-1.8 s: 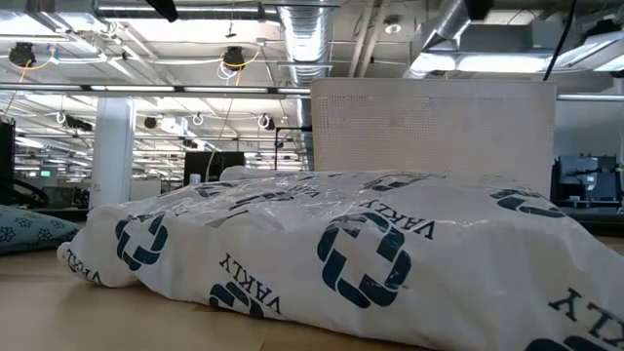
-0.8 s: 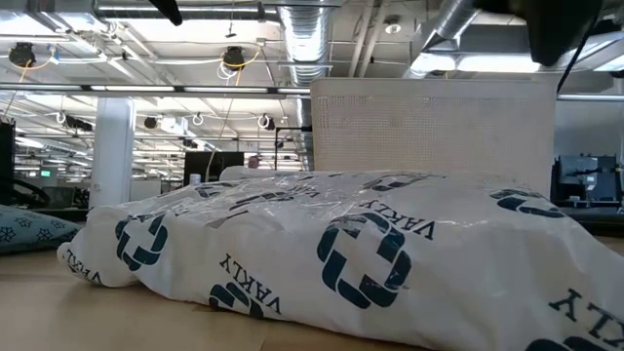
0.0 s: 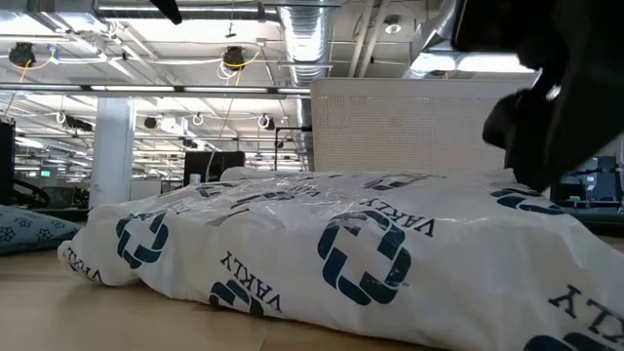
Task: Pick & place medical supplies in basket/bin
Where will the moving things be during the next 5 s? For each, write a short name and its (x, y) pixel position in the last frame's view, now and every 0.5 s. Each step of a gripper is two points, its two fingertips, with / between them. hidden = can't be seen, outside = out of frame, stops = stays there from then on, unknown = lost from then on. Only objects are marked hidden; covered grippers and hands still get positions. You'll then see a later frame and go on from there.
white VAKLY plastic bag: (356, 255) (356, 255) (331, 253) (258, 240) (205, 221) (279, 168) (339, 131) (362, 71) (351, 10) hidden hidden
robot's right gripper: (585, 126)/(526, 184) (580, 240)/(525, 258) (495, 264)/(474, 270) (409, 265)/(411, 265) (330, 195)/(330, 195) (360, 104)/(360, 104) (370, 29)/(370, 29) outside outside outside (380, 68)/(380, 68)

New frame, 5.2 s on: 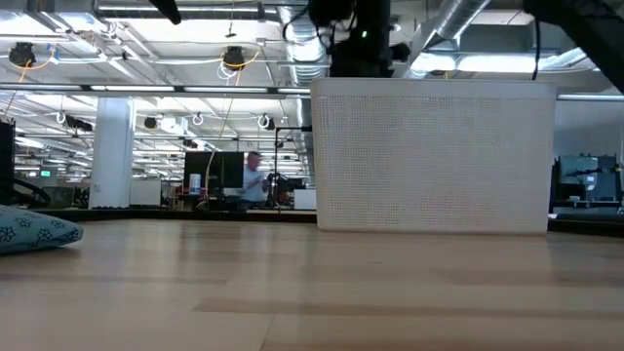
robot's left gripper: (180, 25)/(180, 23) (180, 25)/(179, 24) (180, 25)/(179, 23) (180, 25)/(179, 24) (163, 20)/(158, 13) (153, 15)/(147, 9) (153, 13)/(147, 7) (155, 12)/(149, 7) (166, 9)/(161, 7) stops
robot's right gripper: (374, 107)/(374, 107) (371, 136)/(373, 135) (366, 115)/(371, 112) (375, 29)/(385, 32) outside outside outside outside outside outside outside

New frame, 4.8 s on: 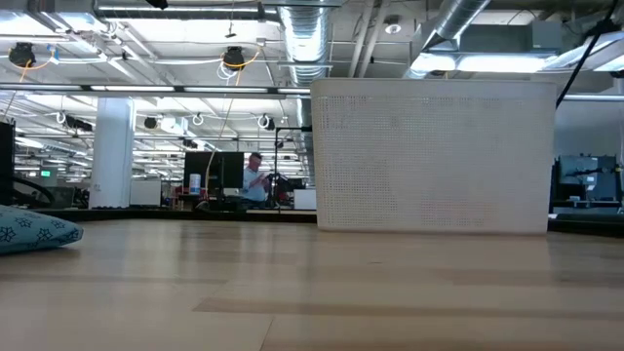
green and red package: hidden hidden hidden hidden hidden (512, 131) (383, 53) (361, 28) hidden hidden hidden
robot's right gripper: outside outside outside outside outside (541, 83)/(541, 84) (334, 31)/(334, 31) (368, 12)/(368, 12) (393, 79)/(393, 79) (400, 119)/(401, 119) (383, 138)/(384, 138)

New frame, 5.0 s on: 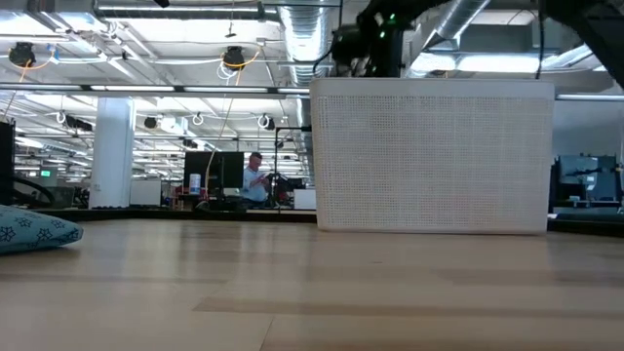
robot's left gripper: (168, 7)/(164, 3) (168, 7)/(163, 3) (168, 7)/(163, 3) (168, 7)/(163, 3) (171, 4)/(169, 5) outside outside outside outside (128, 1)/outside (157, 46)/(143, 35)
robot's right gripper: (383, 138)/(384, 138) (405, 187)/(410, 185) (388, 156)/(396, 154) (384, 91)/(395, 91) outside outside outside outside outside outside (507, 8)/(492, 20)

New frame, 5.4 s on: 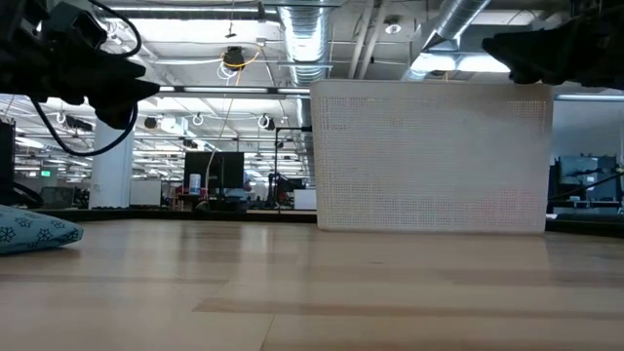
robot's right gripper: (494, 34)/(483, 40) (496, 35)/(485, 40) (497, 26)/(485, 35) (524, 4)/(504, 16) (527, 15)/(508, 20) (526, 32)/(507, 34) stops

